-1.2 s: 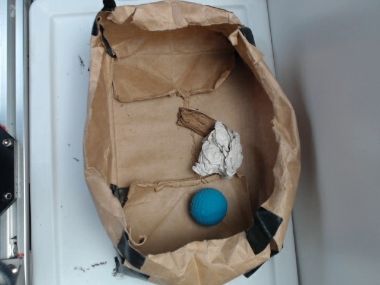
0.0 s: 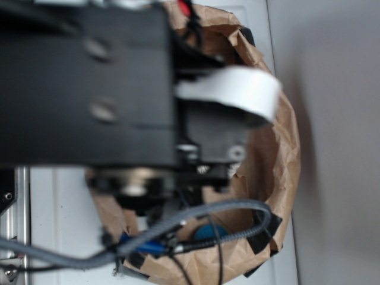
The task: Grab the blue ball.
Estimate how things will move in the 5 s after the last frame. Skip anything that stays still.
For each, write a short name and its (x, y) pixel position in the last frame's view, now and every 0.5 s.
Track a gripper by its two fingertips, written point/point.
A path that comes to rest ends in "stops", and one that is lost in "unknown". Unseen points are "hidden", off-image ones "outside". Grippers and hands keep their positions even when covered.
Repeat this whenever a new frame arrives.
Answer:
blue ball: (211, 240) (212, 236) (212, 232) (213, 232) (213, 230) (213, 230) (213, 232) hidden hidden hidden hidden
black robot gripper: (148, 187)/(205, 151) (163, 166)/(220, 130) (177, 145)/(235, 109) (181, 130)/(237, 96) (166, 169)/(229, 145) (176, 176)/(238, 150) (166, 167)/(235, 151) (173, 203)/(237, 185) (181, 227)/(239, 209) (192, 231)/(236, 218) (192, 199)/(231, 187)

